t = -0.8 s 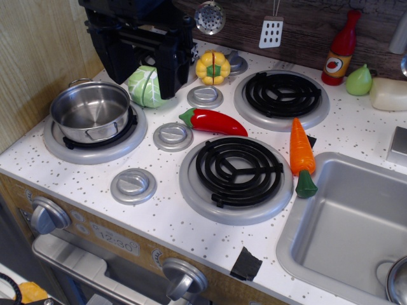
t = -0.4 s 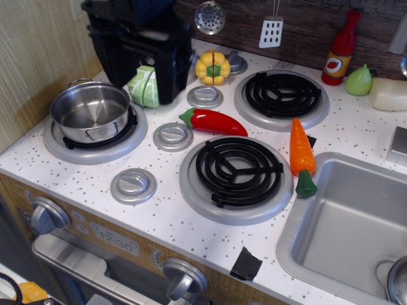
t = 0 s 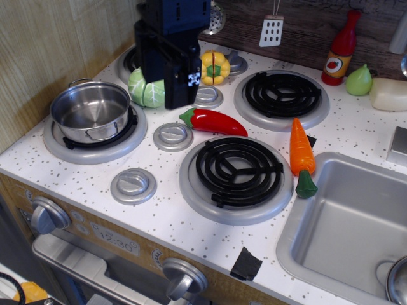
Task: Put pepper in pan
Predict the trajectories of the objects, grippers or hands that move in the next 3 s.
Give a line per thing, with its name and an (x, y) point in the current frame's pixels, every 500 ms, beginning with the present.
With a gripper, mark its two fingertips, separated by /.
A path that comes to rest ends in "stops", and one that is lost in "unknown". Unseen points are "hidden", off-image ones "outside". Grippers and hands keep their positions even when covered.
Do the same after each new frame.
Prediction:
red chili pepper: (214, 122) (214, 122) (214, 122) (216, 116) (211, 116) (168, 73) (97, 46)
black robot gripper: (151, 81)/(176, 107) (195, 91)/(202, 114) (211, 97)/(208, 119) (209, 106)/(205, 124) (202, 116)/(197, 130) (158, 72)/(153, 85) (81, 49)/(74, 58)

